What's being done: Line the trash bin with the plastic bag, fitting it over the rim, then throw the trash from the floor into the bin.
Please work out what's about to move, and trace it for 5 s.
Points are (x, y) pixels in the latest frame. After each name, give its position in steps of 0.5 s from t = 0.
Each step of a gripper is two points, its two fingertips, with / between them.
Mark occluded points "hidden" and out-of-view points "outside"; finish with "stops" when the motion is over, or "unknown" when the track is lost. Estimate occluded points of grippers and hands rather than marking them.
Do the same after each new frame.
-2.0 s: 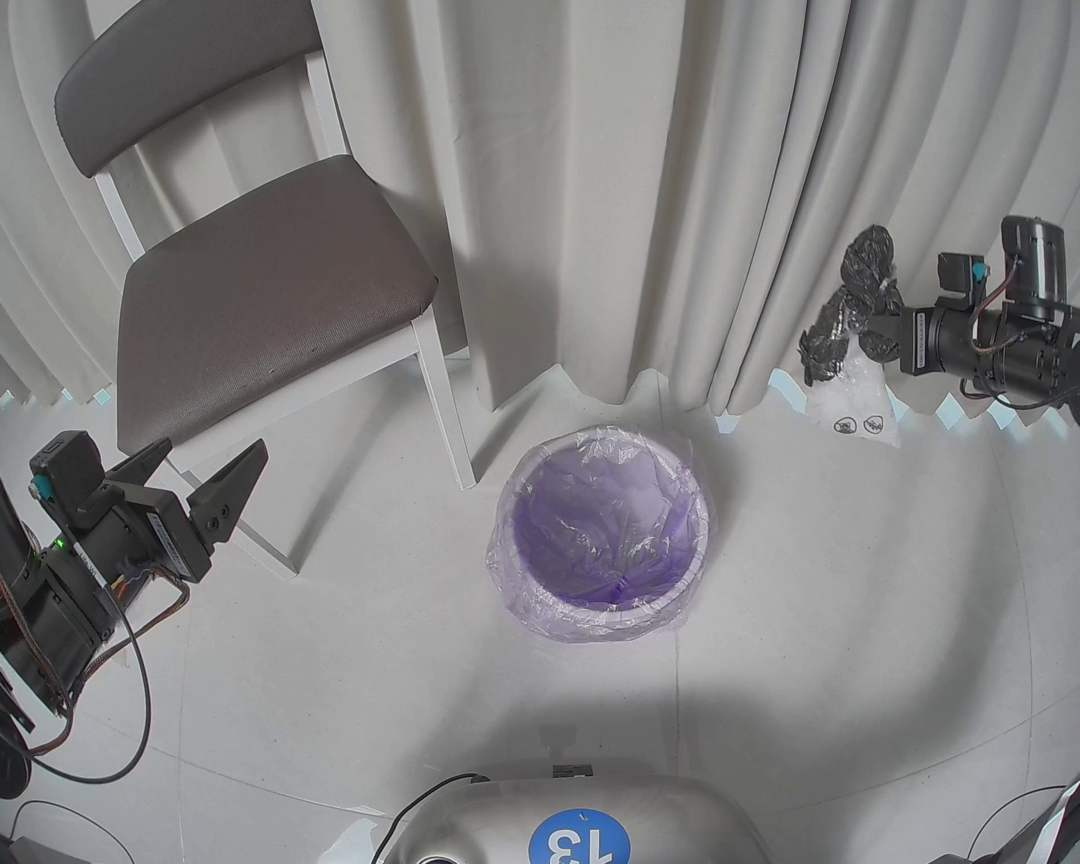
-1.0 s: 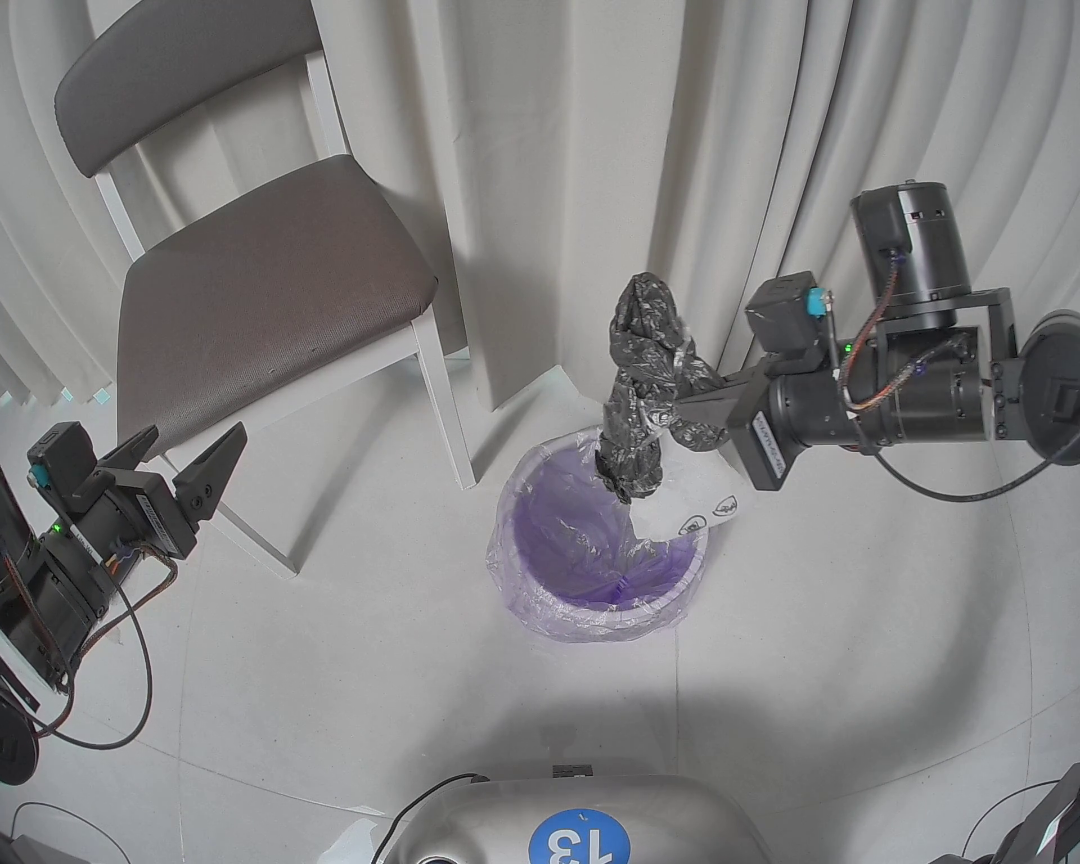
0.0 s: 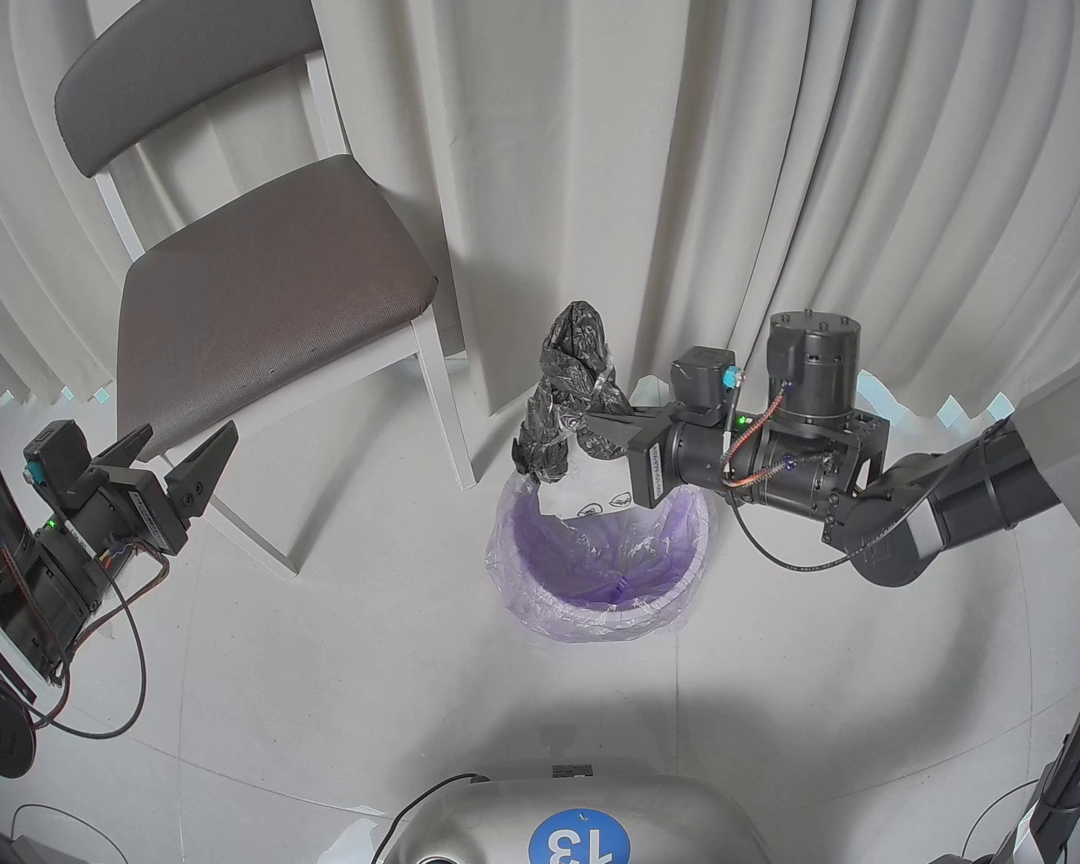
crumpled black and white plastic trash: (577, 417) (588, 447) (599, 478) (609, 508) (601, 515) (601, 525) (612, 508) (625, 475) (619, 483) (606, 517) (596, 545)
robot's left gripper: (154, 435)/(235, 439) (155, 439)/(236, 444) (154, 438)/(235, 443) (160, 444)/(241, 452) (160, 445)/(241, 454) (161, 445)/(241, 454) (161, 446)/(241, 456) (160, 448)/(241, 458) (160, 448)/(241, 458) (161, 450)/(242, 462) (180, 466)/(263, 484)
robot's right gripper: (590, 418)/(594, 416) (616, 440)/(619, 438) (618, 483)/(621, 481) (618, 505)/(621, 504) (610, 513)/(612, 511) (608, 522)/(610, 520) (621, 505)/(624, 504) (639, 475)/(642, 474) (636, 467)/(640, 465) (609, 486)/(669, 450) (651, 523)/(709, 481)

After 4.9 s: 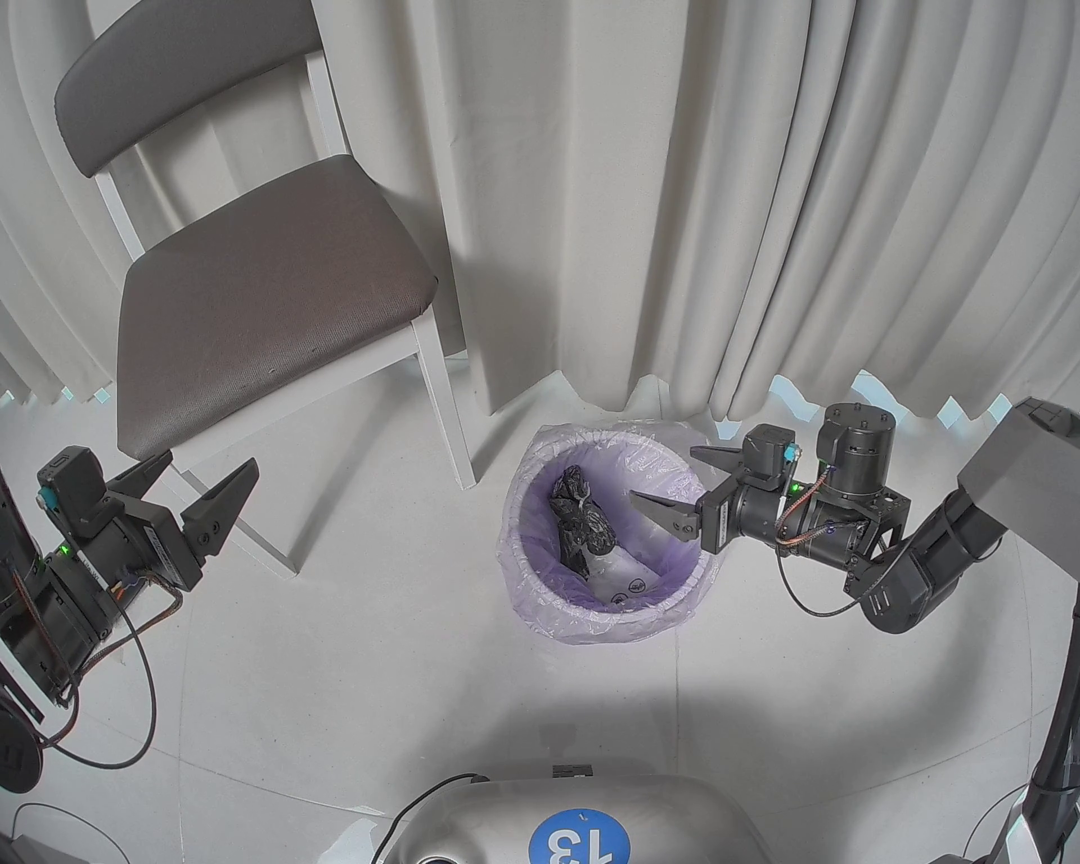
crumpled black and white plastic trash: (596, 545) (596, 545) (596, 545) (596, 545) (596, 545) (596, 545) (594, 542) (592, 534) (591, 524) stops
purple plastic bin liner: (611, 533) (612, 532) (613, 532) (613, 532) (614, 530) (615, 529) (617, 525) (619, 519) stops
robot's left gripper: (176, 462)/(258, 479) (232, 508)/(322, 544) (353, 564)/(435, 615) (458, 586)/(511, 652) (507, 564)/(557, 622) (535, 594)/(537, 597) (530, 593)/(533, 595) (526, 553)/(529, 555) (522, 553)/(524, 555) (492, 555)/(540, 583) (435, 566)/(499, 604)
robot's right gripper: (638, 499)/(697, 459) (726, 575)/(789, 532) (779, 571)/(848, 530) (786, 581)/(855, 542) (795, 576)/(861, 539) (800, 576)/(866, 539) (793, 583)/(859, 546) (792, 587)/(857, 551) (788, 591)/(852, 556) (784, 598)/(843, 563) (751, 552)/(795, 510)

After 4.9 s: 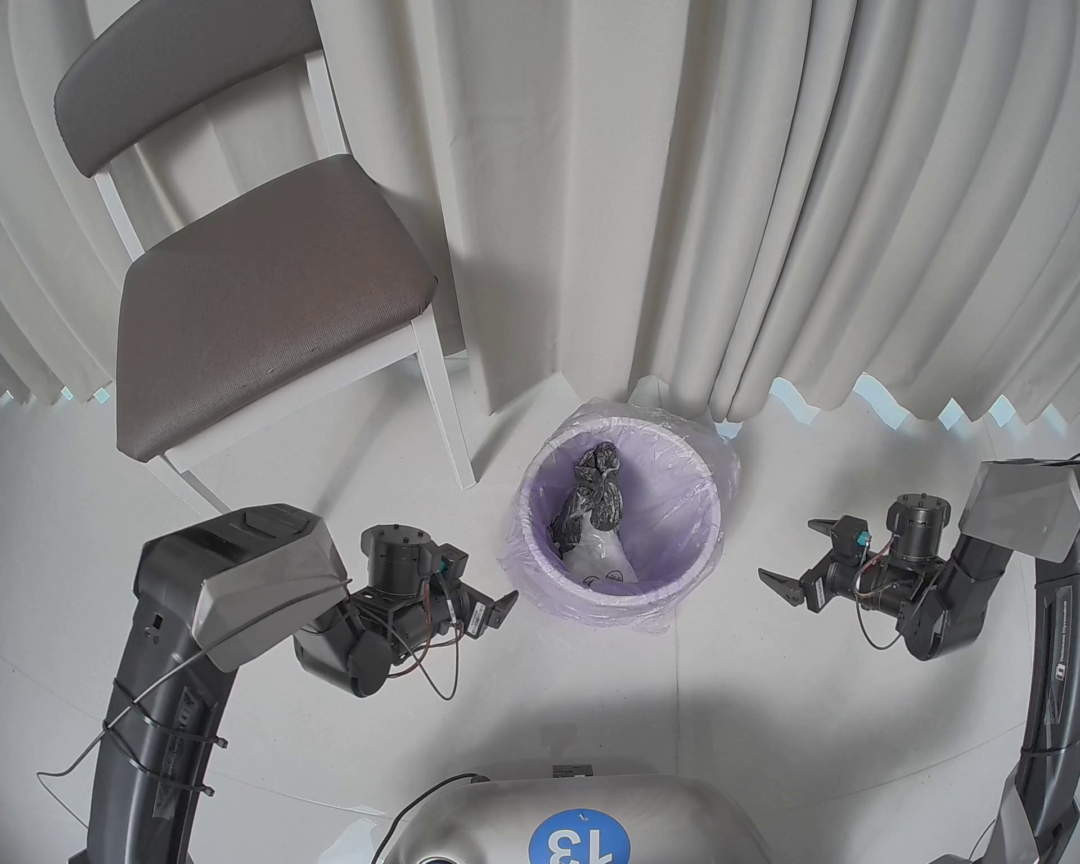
crumpled black and white plastic trash: (592, 523) (592, 523) (592, 523) (592, 523) (592, 523) (607, 517) (621, 510) (625, 510) (618, 515) stops
robot's left gripper: (448, 564)/(510, 600) (406, 562)/(474, 601) (394, 540)/(466, 578) (389, 535)/(463, 572) (389, 533)/(463, 569) (389, 534)/(464, 570) (383, 528)/(458, 560) (384, 523)/(459, 555) (382, 512)/(459, 543) (380, 428)/(464, 458) (321, 259)/(414, 271)
robot's right gripper: (757, 565)/(804, 521) (752, 475)/(786, 472) (739, 444)/(757, 462) (718, 464)/(736, 478) (724, 474)/(725, 475) (714, 512)/(715, 512) (711, 530)/(713, 530) (703, 523)/(727, 525) (748, 527)/(787, 525) (799, 457)/(842, 460) (862, 401)/(913, 402)

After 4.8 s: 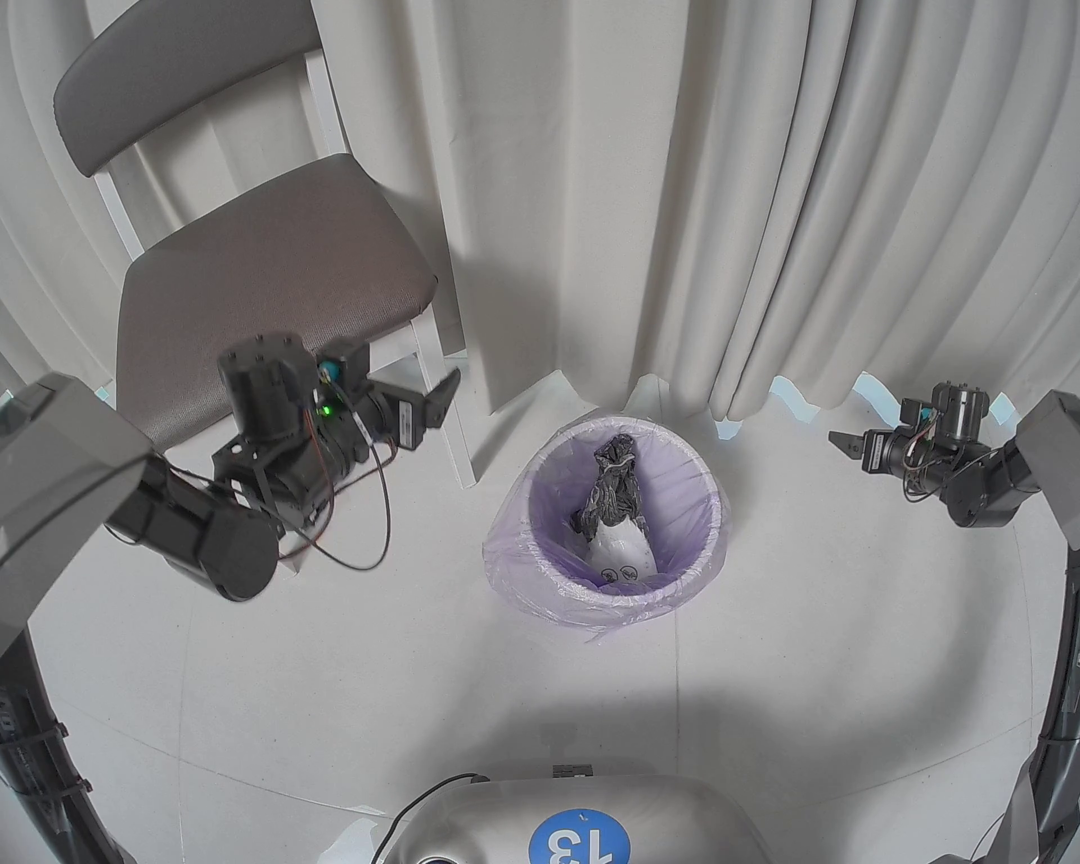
robot's left gripper: (363, 343)/(451, 367) (273, 182)/(372, 184) (152, 155)/(247, 142) (21, 146)/(108, 107) outside outside outside outside outside outside outside
robot's right gripper: (838, 429)/(887, 432) (887, 347)/(941, 348) (917, 236)/(973, 244) (990, 135)/(1049, 166) outside outside stops

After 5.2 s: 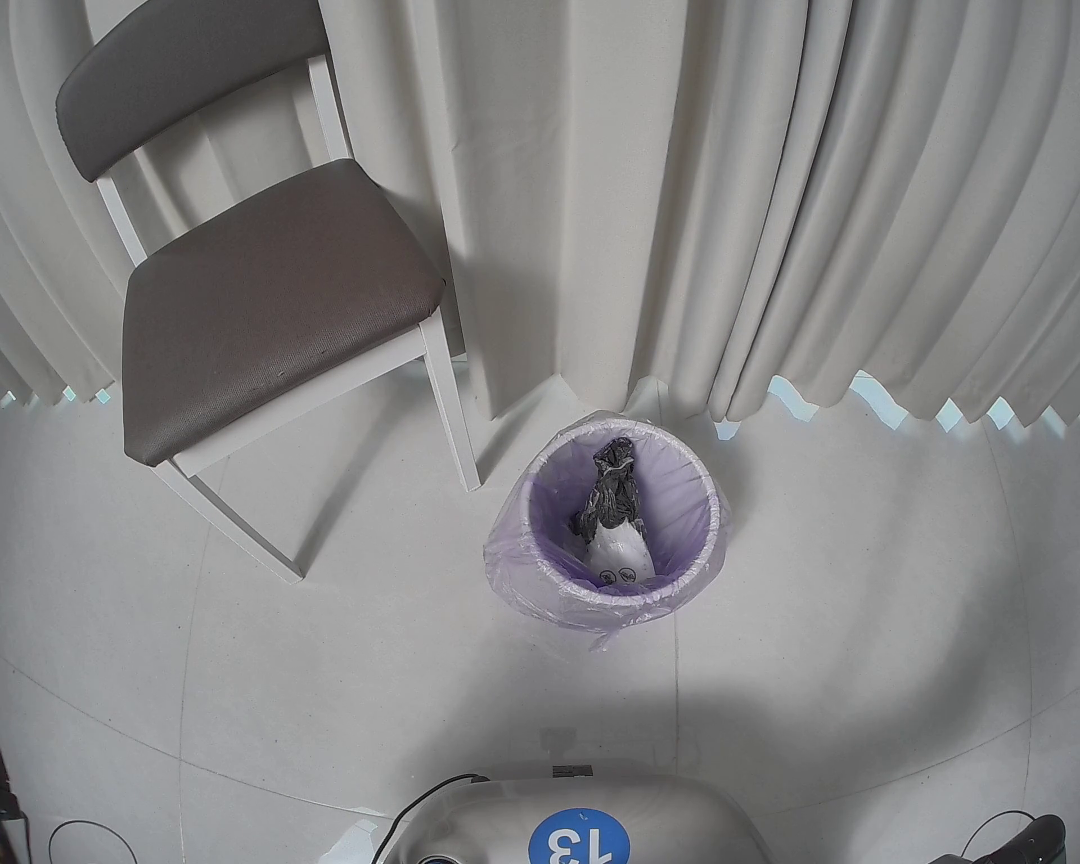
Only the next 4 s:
robot's left gripper: outside (30, 712)/(100, 736) (31, 714)/(99, 736) (29, 711)/(100, 737) (7, 707)/(83, 729) (60, 725)/(139, 769) stops
robot's right gripper: outside outside (1037, 708)/outside (1025, 719)/outside (1016, 730)/(1079, 670) (1006, 744)/(1067, 679) (1008, 736)/(1069, 686) stops

